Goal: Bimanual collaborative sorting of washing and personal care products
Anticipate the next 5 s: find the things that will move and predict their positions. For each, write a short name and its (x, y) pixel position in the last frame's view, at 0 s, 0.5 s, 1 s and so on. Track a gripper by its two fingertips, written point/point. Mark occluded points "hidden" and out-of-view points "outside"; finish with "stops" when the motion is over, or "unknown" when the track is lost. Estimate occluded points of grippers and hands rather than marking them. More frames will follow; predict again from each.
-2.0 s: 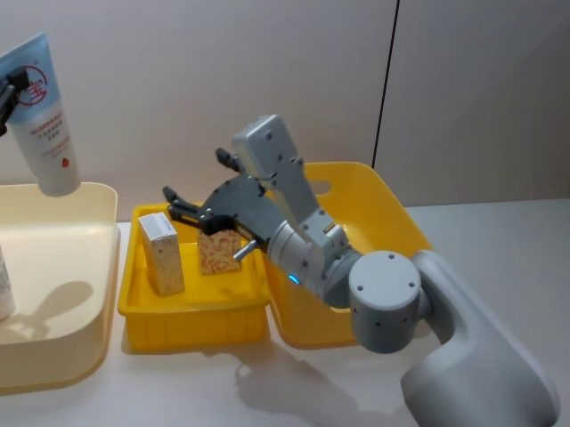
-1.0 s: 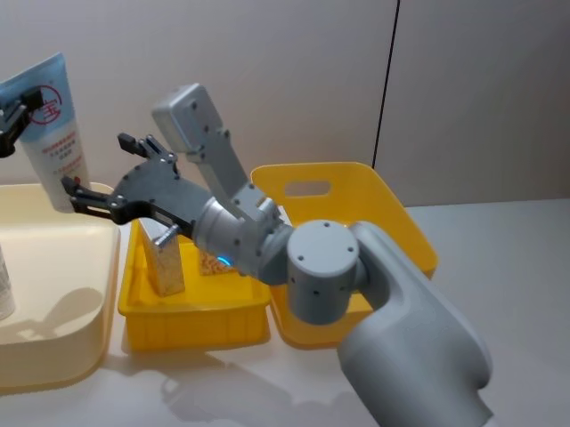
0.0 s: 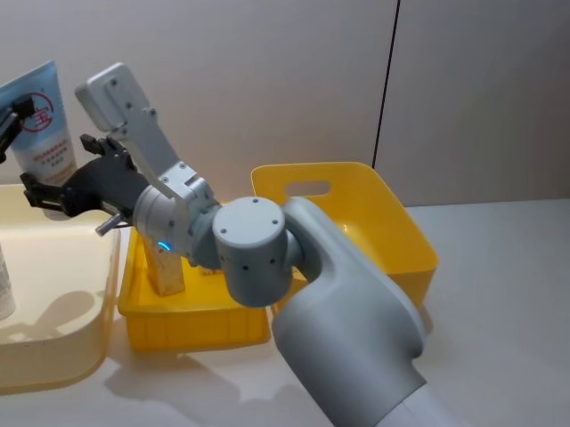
blue and white cream tube: (41, 140) (39, 141) (40, 141) (40, 142) (39, 143) (38, 143) (38, 143) (39, 143) (74, 125) (117, 102) (197, 101)
robot's left gripper: (21, 87)/(26, 91) (17, 88)/(23, 92) (19, 89)/(24, 93) (20, 89)/(25, 93) (20, 89)/(25, 93) (20, 89)/(25, 93) (20, 89)/(25, 93) (18, 85)/(33, 95) (7, 76)/(48, 103) outside/(54, 108) outside/(54, 108)
robot's right gripper: (28, 182)/(84, 143) (13, 187)/(70, 149) (9, 183)/(65, 147) (16, 176)/(56, 151) (18, 174)/(53, 152) (20, 173)/(50, 154) (22, 172)/(49, 155) (22, 172)/(49, 155) (25, 167)/(53, 150) (92, 125)/(118, 109) (192, 115)/(217, 101)

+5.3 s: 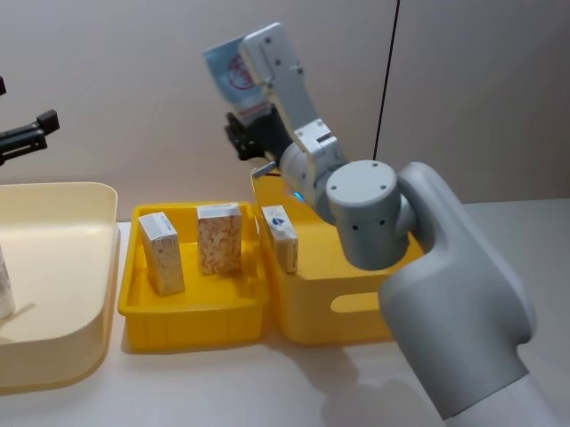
blue and white cream tube: (250, 104) (313, 120) (347, 147) (374, 177) (386, 189) (378, 183) (354, 167) (330, 156) (318, 169) (315, 197) (319, 225)
robot's right gripper: (237, 118)/(262, 105) (306, 131)/(330, 119) (347, 156)/(386, 139) (356, 167)/(408, 145) (360, 170)/(412, 148) (354, 167)/(405, 142) (324, 153)/(369, 120) (300, 153)/(336, 112) (289, 174)/(311, 125) (298, 213)/(306, 163) (312, 236)/(311, 190)

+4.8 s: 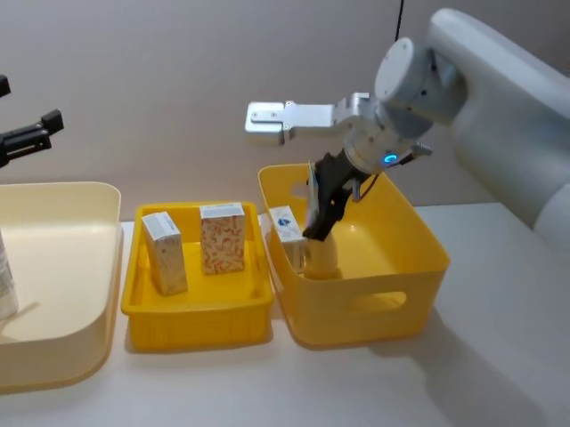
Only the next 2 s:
blue and white cream tube: (319, 223) (319, 227) (318, 230) (310, 266) (312, 267)
robot's right gripper: (306, 233)/(309, 185) (319, 241)/(315, 197) (325, 246)/(319, 203) stops

